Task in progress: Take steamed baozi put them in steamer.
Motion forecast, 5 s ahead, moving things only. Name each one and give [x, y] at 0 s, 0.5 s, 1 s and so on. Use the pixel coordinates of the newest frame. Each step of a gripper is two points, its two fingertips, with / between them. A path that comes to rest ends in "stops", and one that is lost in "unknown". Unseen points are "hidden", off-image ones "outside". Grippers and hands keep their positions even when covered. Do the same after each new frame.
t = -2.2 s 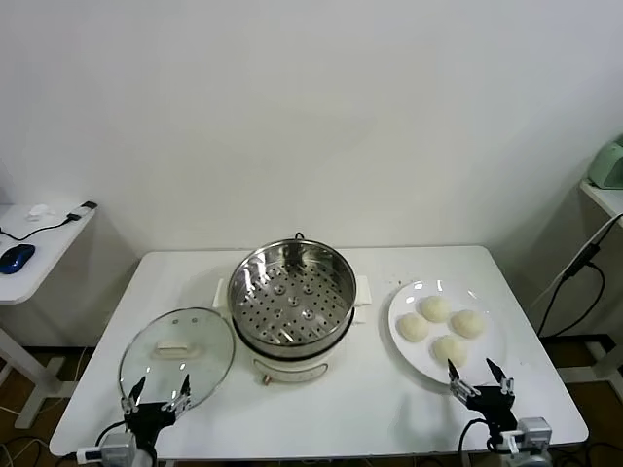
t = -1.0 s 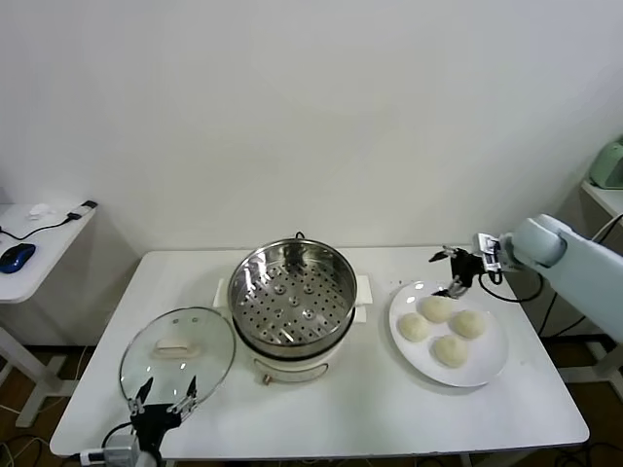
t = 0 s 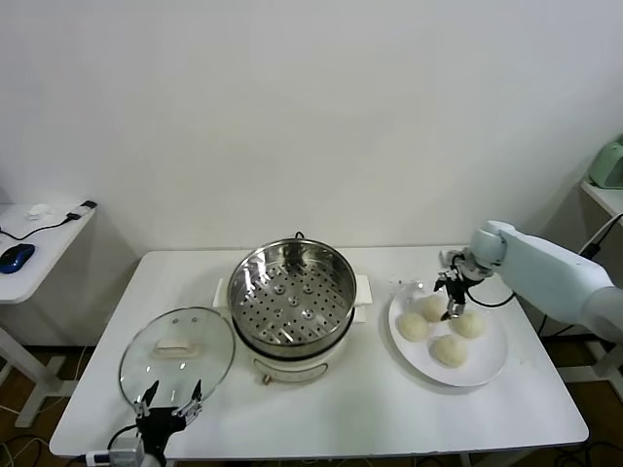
white baozi: [435, 308] [411, 273] [387, 238] [341, 242] [303, 263] [300, 269] [296, 274] stops
robot's left gripper: [156, 383]/[198, 381] [159, 387]/[200, 385] [165, 388]/[206, 387] [169, 387]/[210, 387] [170, 388]/[211, 388] [174, 387]/[215, 387] [176, 388]/[217, 388] [184, 386]/[224, 387] [183, 389]/[224, 389] [181, 393]/[222, 394] [182, 395]/[223, 396]
robot's right gripper: [436, 292]/[441, 321] [434, 295]/[438, 317] [399, 223]/[410, 246] [304, 243]/[330, 257] [289, 267]/[316, 272] [282, 270]/[313, 276] [286, 246]/[322, 256] [398, 248]/[433, 270] [437, 292]/[454, 327] [422, 303]/[430, 336] [414, 311]/[420, 341]

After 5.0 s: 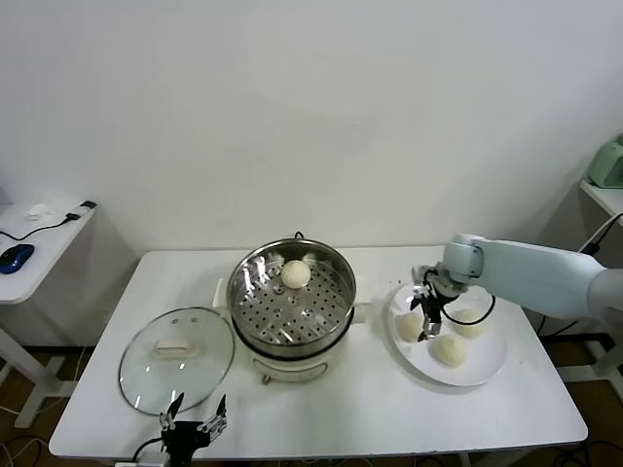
white baozi: [413, 327] [410, 323] [350, 279] [295, 251] [263, 284] [261, 301] stops
robot's right gripper: [414, 311]/[420, 341] [415, 308]/[420, 331] [382, 237]/[387, 262] [283, 245]/[285, 272] [266, 277]/[267, 303] [264, 282]/[265, 314] [320, 253]/[327, 287] [434, 290]/[445, 325] [460, 326]/[469, 361] [450, 332]/[458, 366] [450, 337]/[456, 362]

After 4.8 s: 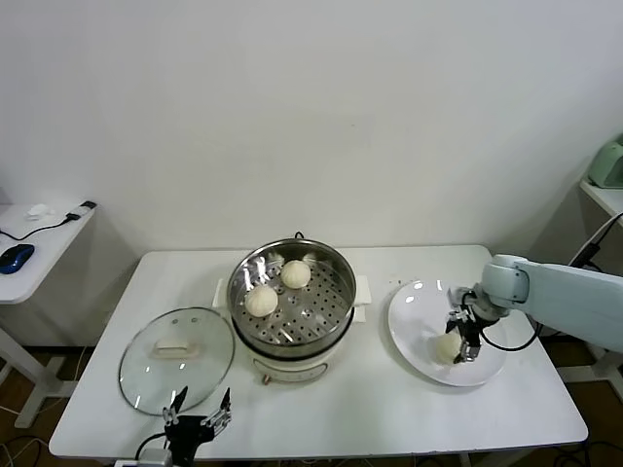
white baozi: [450, 347] [448, 328] [369, 285] [316, 294] [292, 320] [286, 326] stops
robot's right gripper: [450, 334]/[457, 363] [446, 312]/[453, 335] [359, 243]/[377, 265] [299, 296]/[327, 305] [278, 323]/[306, 328] [272, 318]/[311, 325] [335, 244]/[369, 265] [447, 254]/[465, 286] [475, 295]/[487, 326] [468, 305]/[477, 336] [469, 307]/[476, 331]

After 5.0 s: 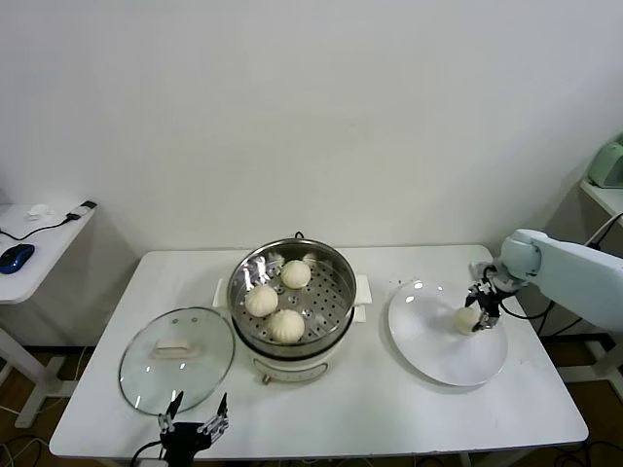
white baozi: [467, 320] [433, 273] [354, 257] [325, 288] [324, 291] [324, 295] stops
robot's left gripper: [181, 394]/[223, 394] [184, 387]/[226, 388] [188, 380]/[230, 381] [185, 381]/[227, 382] [184, 380]/[226, 381] [182, 380]/[224, 380] [166, 366]/[209, 364] [145, 349]/[189, 346] [115, 334]/[162, 337] [114, 337]/[147, 352] [145, 342]/[163, 360]
robot's right gripper: [469, 307]/[476, 331] [435, 251]/[441, 276] [349, 245]/[354, 272] [328, 278]/[333, 304] [322, 281]/[328, 313] [313, 243]/[315, 276] [366, 166]/[344, 194] [431, 213]/[399, 227] [465, 319]/[431, 322] [471, 340]/[435, 339] [474, 351]/[438, 349]

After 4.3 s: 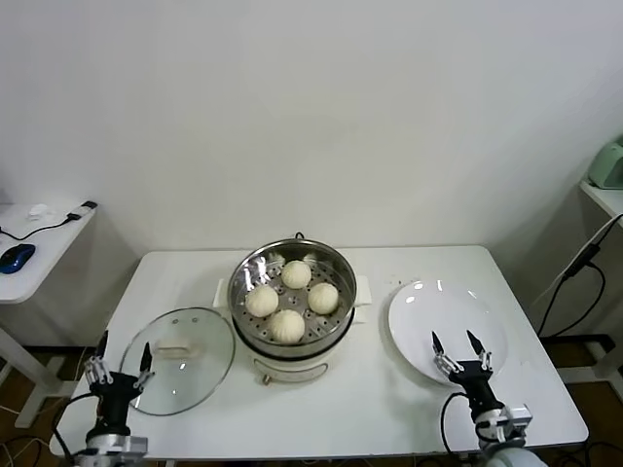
glass lid with white handle: [177, 361] [177, 361] [177, 361] [177, 361] [170, 357] [150, 344] [145, 310] [203, 290] [271, 284] [295, 286] [293, 292]
robot's left gripper: [104, 333]/[147, 344] [135, 343]/[157, 360] [152, 335]/[166, 353] [154, 328]/[165, 345] [161, 334]/[164, 339] [140, 322]/[141, 324] [101, 284]/[103, 286] [175, 260]/[177, 262] [249, 254]/[251, 257] [279, 252]/[280, 254] [276, 258]/[277, 261]
robot's right gripper: [470, 334]/[435, 334] [471, 348]/[436, 346] [476, 355]/[440, 352] [474, 357]/[437, 355] [471, 354]/[434, 353] [474, 348]/[437, 347] [476, 346]/[438, 346] [471, 342]/[433, 343] stops

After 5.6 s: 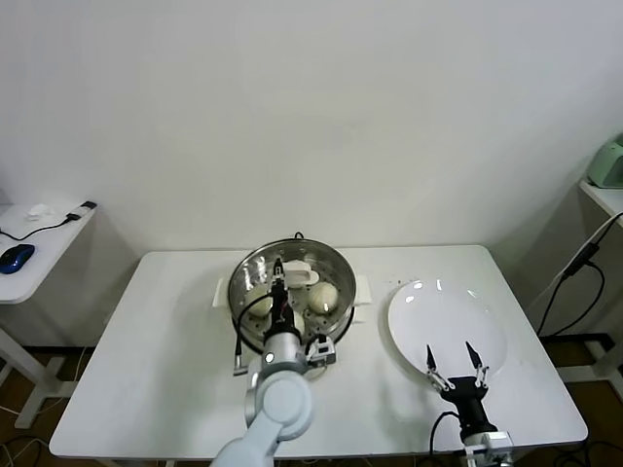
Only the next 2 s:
robot's left gripper: [277, 261]/[278, 265] [278, 255]/[284, 276] [245, 262]/[267, 288] [171, 276]/[216, 287] [142, 322]/[185, 321]
robot's right gripper: [470, 345]/[431, 347] [467, 342]/[428, 345] [466, 348]/[428, 349] [477, 349]/[438, 349] [486, 355]/[447, 353]

